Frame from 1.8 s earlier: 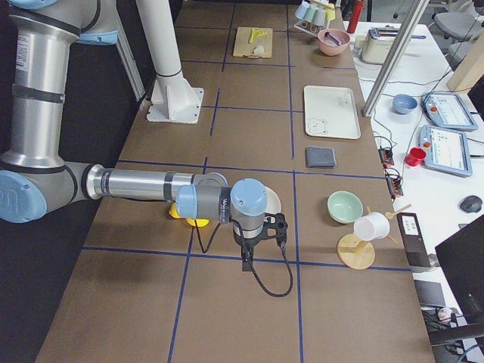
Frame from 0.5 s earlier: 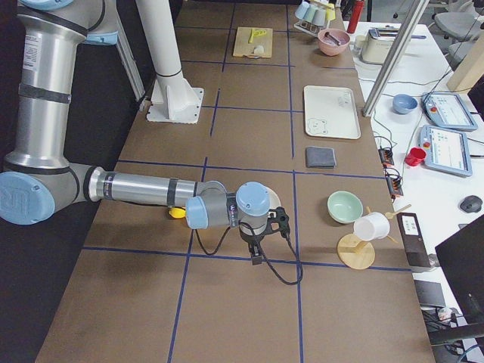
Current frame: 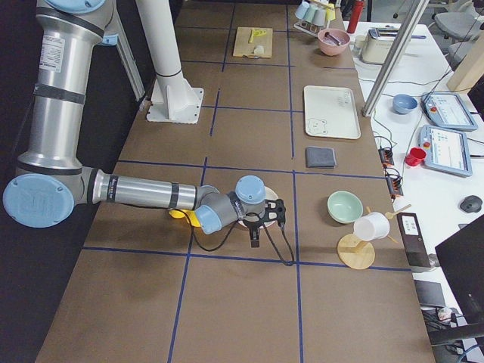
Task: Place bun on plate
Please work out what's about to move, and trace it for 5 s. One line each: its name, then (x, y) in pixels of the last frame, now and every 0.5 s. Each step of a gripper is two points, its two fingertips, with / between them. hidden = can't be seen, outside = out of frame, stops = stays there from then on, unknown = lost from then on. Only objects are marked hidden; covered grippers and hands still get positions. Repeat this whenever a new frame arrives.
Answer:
round cream plate: (256, 206) (255, 206) (254, 206) (253, 206) (269, 167) (268, 144) (264, 123) (260, 105) stops
robot's right gripper: (254, 220)/(256, 243) (251, 220)/(253, 241) (250, 221)/(252, 237) (253, 226)/(253, 227) (272, 187)/(272, 188) (270, 134)/(270, 135) (262, 117)/(262, 118) (260, 116)/(260, 120) (261, 110)/(260, 124) (274, 122)/(275, 137) (284, 158)/(290, 177)

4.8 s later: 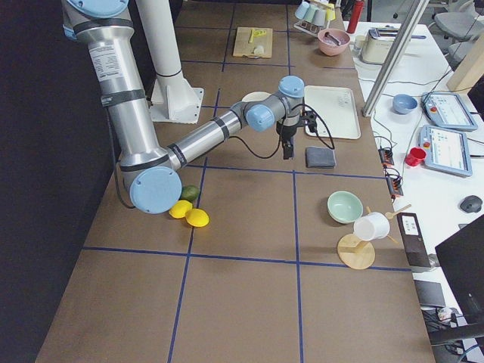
small white bun: (259, 51) (259, 51) (259, 51) (259, 51) (259, 51) (259, 51) (259, 51) (260, 53) (265, 58) (266, 72) (264, 90)
robot's left gripper: outside/(269, 1) outside/(274, 2) outside/(278, 6) (277, 18)/(274, 24) (271, 36)/(270, 43) (265, 45)/(264, 52) (262, 47)/(261, 54) (262, 51)/(261, 54) (266, 54)/(266, 57) (270, 72)/(270, 75) (265, 95)/(265, 98)
robot's right gripper: (282, 142)/(286, 159) (279, 192)/(288, 213) (260, 228)/(266, 253) (256, 231)/(262, 256) stops

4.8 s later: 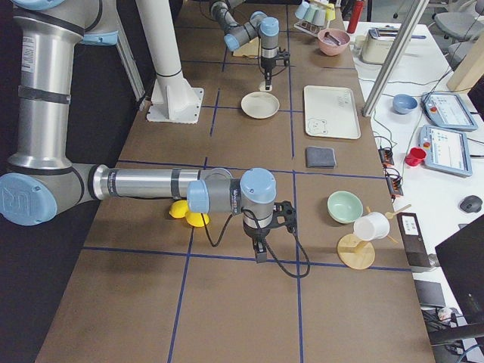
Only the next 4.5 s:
small white bun: (265, 87) (262, 94) (259, 102) stops
robot's left gripper: (268, 88)/(268, 91) (261, 103)/(261, 106) (261, 103)/(260, 110) (267, 88)/(265, 98) (275, 51)/(271, 58) (281, 11)/(278, 18) outside/(269, 3) outside stops

